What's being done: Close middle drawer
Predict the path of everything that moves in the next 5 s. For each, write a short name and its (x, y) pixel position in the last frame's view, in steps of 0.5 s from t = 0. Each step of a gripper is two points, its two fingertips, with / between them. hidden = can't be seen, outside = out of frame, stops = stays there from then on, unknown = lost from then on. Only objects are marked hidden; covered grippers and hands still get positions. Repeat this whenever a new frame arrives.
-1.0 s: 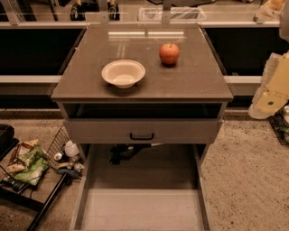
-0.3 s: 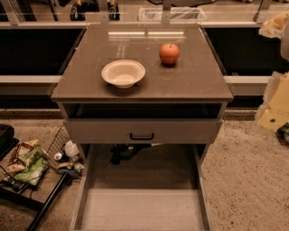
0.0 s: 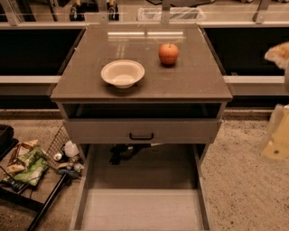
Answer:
robot gripper: (266, 56)/(264, 154) (269, 103)/(264, 198) (265, 136)/(258, 220) (255, 161)/(249, 229) (228, 185)/(229, 229) (210, 211)/(214, 229) outside outside outside outside outside

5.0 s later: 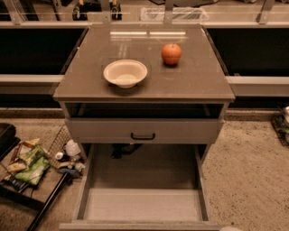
grey drawer with black handle: (143, 186) (142, 182) (142, 173) (142, 166) (142, 162) (142, 159) (143, 157) (143, 157) (143, 157) (143, 155) (143, 153)
robot gripper: outside outside outside (152, 220)/(153, 223) (147, 202)/(148, 205) (144, 189)/(144, 192) (144, 185)/(144, 189) (144, 186)/(145, 189) (144, 186)/(144, 189) (144, 176)/(145, 205) (145, 172)/(146, 209)

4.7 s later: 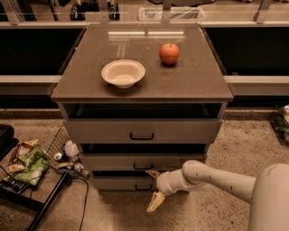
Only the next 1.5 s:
robot gripper: (145, 171)/(148, 211) (144, 173)/(145, 208) (148, 190)/(148, 208) (152, 206)/(153, 209)

